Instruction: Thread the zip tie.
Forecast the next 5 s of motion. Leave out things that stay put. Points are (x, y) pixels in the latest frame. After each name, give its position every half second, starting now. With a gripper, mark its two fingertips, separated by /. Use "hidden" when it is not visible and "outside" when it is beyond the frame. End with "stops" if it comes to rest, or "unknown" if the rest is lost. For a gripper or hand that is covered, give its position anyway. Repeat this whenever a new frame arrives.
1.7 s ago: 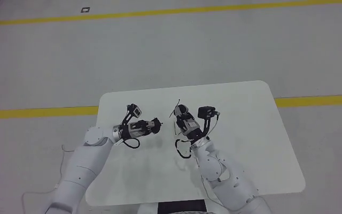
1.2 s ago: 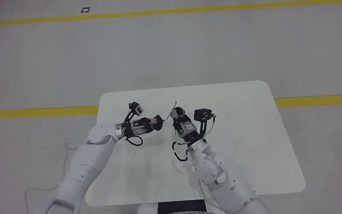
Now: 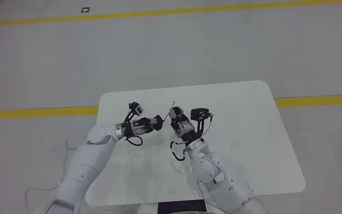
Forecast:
black zip tie: (170, 111) (169, 112) (168, 114) (166, 115) (165, 115) (164, 115) (165, 116) (163, 114) (156, 108) (153, 106) (153, 106)
black zip tie: (155, 123) (155, 123) (155, 123) (155, 123) (155, 123) (155, 123) (155, 123) (153, 121) (148, 117) (145, 115) (145, 114)
robot's left gripper: (160, 119)/(160, 119) (160, 119)/(160, 119) (160, 119)/(160, 119) (160, 119)/(160, 119) (160, 119)/(160, 119) (160, 119)/(160, 119) (160, 119)/(160, 119) (157, 116)/(157, 116) (151, 112)/(151, 112) stops
robot's right gripper: (168, 108)/(168, 108) (168, 109)/(169, 109) (165, 111)/(165, 111) (162, 112)/(163, 112) (162, 113)/(162, 113) (162, 113)/(162, 113) (163, 112)/(182, 109) (163, 114)/(188, 107) (163, 119)/(192, 105) (159, 121)/(190, 103) (154, 124)/(182, 103)

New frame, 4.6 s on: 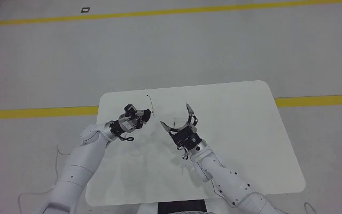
robot's right gripper: (156, 123)/(186, 103) (152, 124)/(181, 103) (149, 122)/(167, 106) (147, 121)/(159, 109) (146, 118)/(155, 111) (148, 116)/(153, 112) (150, 114)/(151, 114) (152, 113)/(152, 113) (155, 112)/(155, 112) (159, 110)/(159, 110) (162, 110)/(162, 110)

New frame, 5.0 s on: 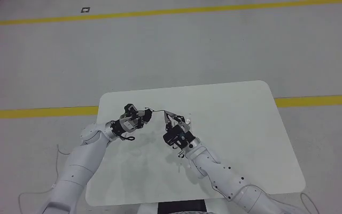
black zip tie: (154, 111) (156, 111) (159, 111) (160, 111) (158, 114) (154, 118) (154, 119) (154, 119) (154, 119) (156, 118) (159, 118)
robot's right gripper: (162, 110)/(162, 110) (163, 110)/(163, 109) (165, 109)/(166, 109) (166, 109)/(166, 109) (167, 109)/(167, 109) (168, 110)/(168, 110) (155, 123)/(169, 110) (146, 128)/(163, 111) (146, 121)/(154, 113) (152, 115)/(152, 115) (154, 114)/(155, 114)

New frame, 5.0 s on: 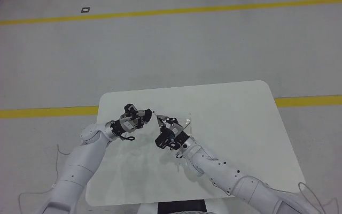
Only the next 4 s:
black zip tie: (159, 118) (161, 117) (158, 118) (151, 121) stops
robot's right gripper: (154, 114)/(155, 114) (155, 116)/(156, 115) (167, 114)/(167, 113) (180, 110)/(180, 110) (170, 118)/(190, 104) (185, 116)/(207, 101) (190, 115)/(210, 101) stops

